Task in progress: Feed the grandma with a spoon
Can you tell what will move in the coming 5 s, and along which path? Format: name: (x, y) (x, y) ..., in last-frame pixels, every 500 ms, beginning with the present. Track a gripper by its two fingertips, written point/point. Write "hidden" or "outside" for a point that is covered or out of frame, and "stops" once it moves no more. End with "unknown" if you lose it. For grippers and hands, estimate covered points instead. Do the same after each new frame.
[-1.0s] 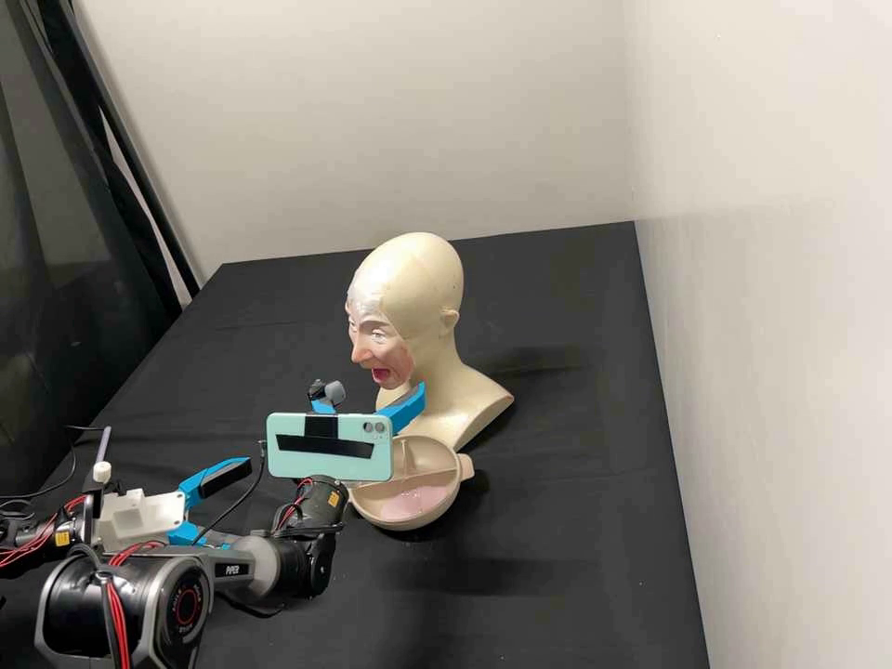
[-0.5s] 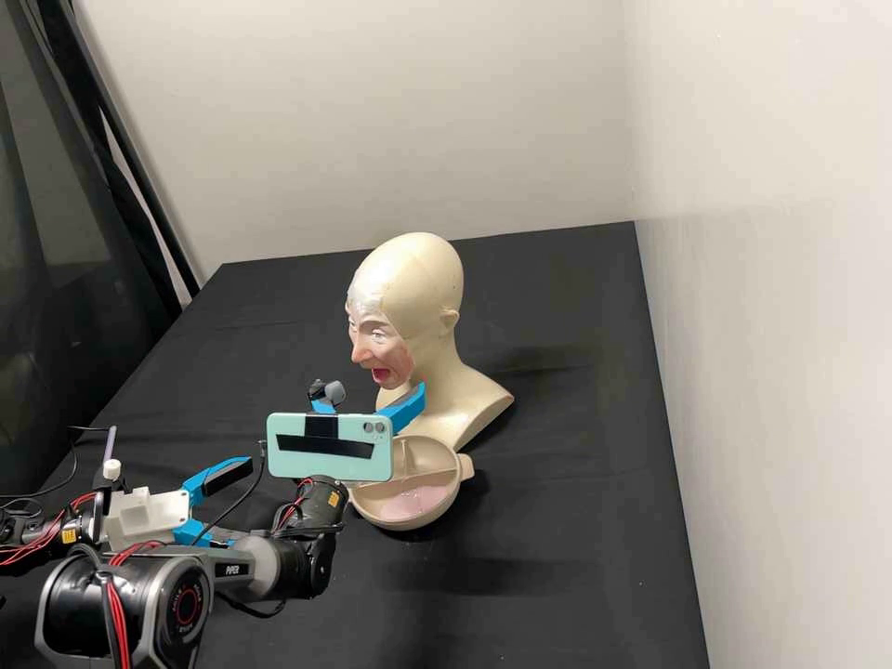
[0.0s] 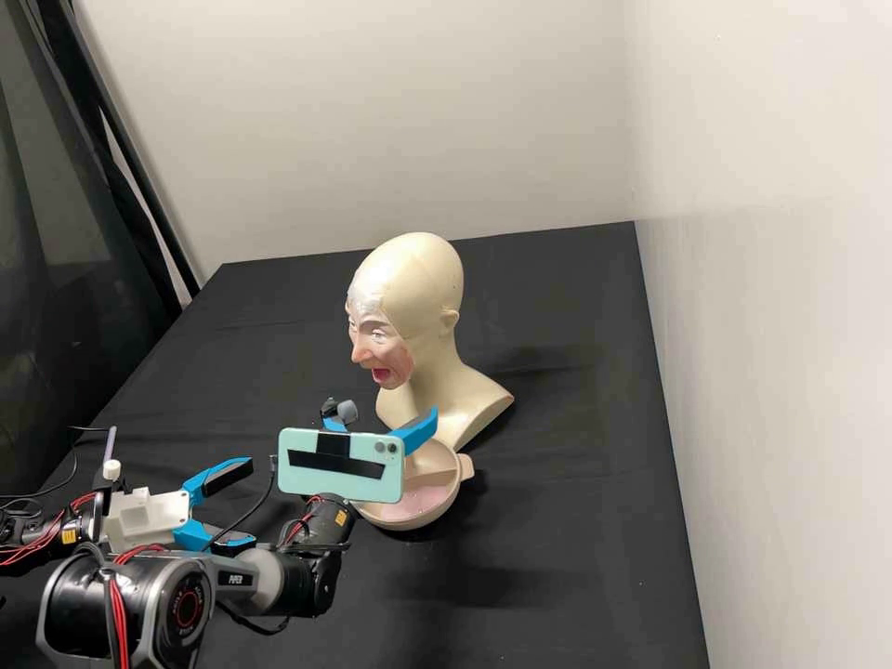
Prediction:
left gripper: (254, 463)/(255, 539) (253, 465)/(254, 542) (253, 466)/(252, 544) (252, 468)/(251, 546) (250, 472)/(249, 550) (249, 475)/(248, 553) (250, 477)/(248, 555) (251, 479)/(249, 557) (252, 482)/(249, 560) stops
right gripper: (332, 404)/(436, 410) (342, 413)/(434, 418) (352, 422)/(433, 426) (362, 431)/(431, 435) (376, 454)/(430, 457) (393, 471)/(432, 473) (403, 474)/(434, 475) (409, 472)/(434, 473) (414, 470)/(435, 471) (416, 462)/(428, 463) (416, 442)/(427, 444)

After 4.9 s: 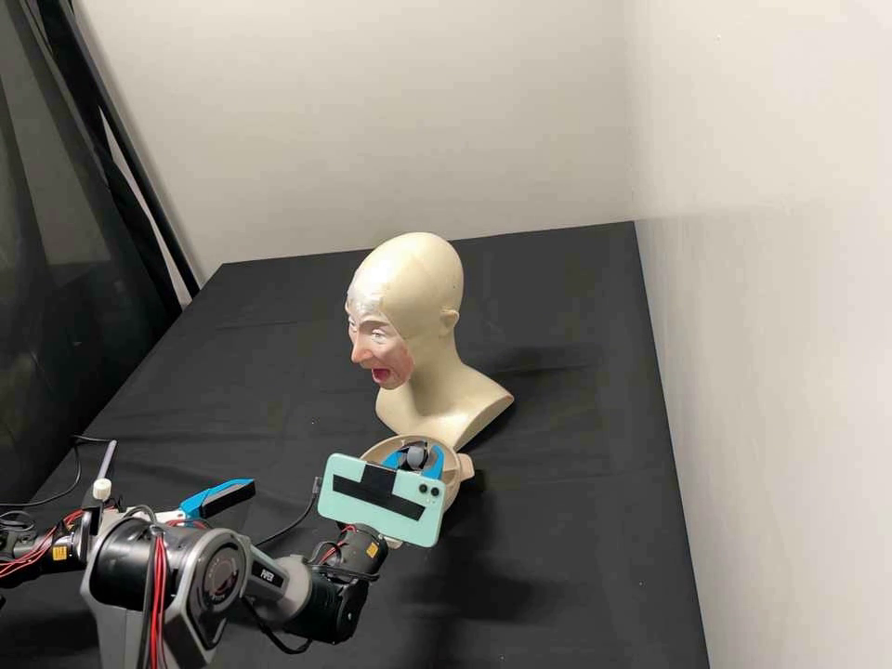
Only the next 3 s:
left gripper: (255, 486)/(252, 565) (255, 484)/(252, 562) (254, 481)/(252, 559) (254, 479)/(253, 556) (255, 481)/(257, 557) (259, 480)/(264, 557) (263, 480)/(271, 557)
right gripper: (415, 446)/(426, 447) (417, 428)/(428, 429) (411, 409)/(423, 410) (384, 385)/(395, 387) (374, 369)/(385, 371) (367, 362)/(378, 364) (361, 355)/(372, 357)

